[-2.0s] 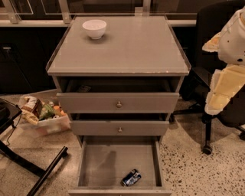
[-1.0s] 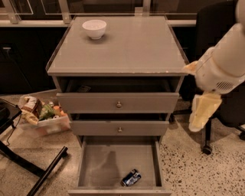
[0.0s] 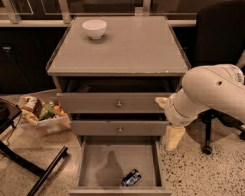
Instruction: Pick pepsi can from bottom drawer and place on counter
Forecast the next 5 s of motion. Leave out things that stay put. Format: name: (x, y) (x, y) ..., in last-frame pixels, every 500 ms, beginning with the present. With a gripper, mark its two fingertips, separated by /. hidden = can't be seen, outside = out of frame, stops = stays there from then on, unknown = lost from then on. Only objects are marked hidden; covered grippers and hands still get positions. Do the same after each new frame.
robot gripper: (155, 99)/(170, 149) (145, 109)/(163, 153) (134, 120)/(156, 157) (125, 132)/(149, 162) (122, 144)/(147, 168) (122, 149)/(148, 172) (121, 150)/(147, 173) (118, 155)/(143, 176) (116, 160)/(141, 179) (116, 163)/(140, 182) (115, 164)/(140, 182)

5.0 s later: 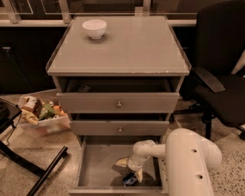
blue Pepsi can: (131, 178) (131, 178) (129, 178) (127, 177) (129, 177) (129, 173) (132, 169) (137, 166) (142, 161) (150, 150) (155, 146)
robot gripper: (115, 164)/(140, 182) (117, 165)/(140, 182) (119, 167)/(138, 181) (122, 171)/(135, 179) (124, 171)/(135, 179) (124, 165)/(135, 175) (128, 161)/(139, 171) (133, 157)/(144, 169) (139, 152)/(151, 164) (147, 141)/(159, 154) (152, 136)/(165, 150)

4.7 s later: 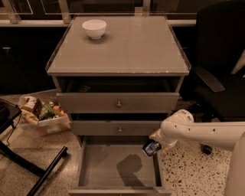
blue Pepsi can: (152, 147) (157, 146) (160, 134) (163, 117) (166, 101) (168, 98) (168, 98) (162, 82) (150, 61) (142, 44) (142, 40)
robot gripper: (149, 137)/(162, 150) (154, 136)/(167, 149) (157, 123)/(170, 138) (158, 105)/(172, 122) (160, 88)/(174, 106) (161, 84)/(176, 102) (161, 84)/(176, 103) (156, 69)/(169, 88) (146, 48)/(158, 68) (139, 31)/(149, 52) (139, 28)/(148, 48)

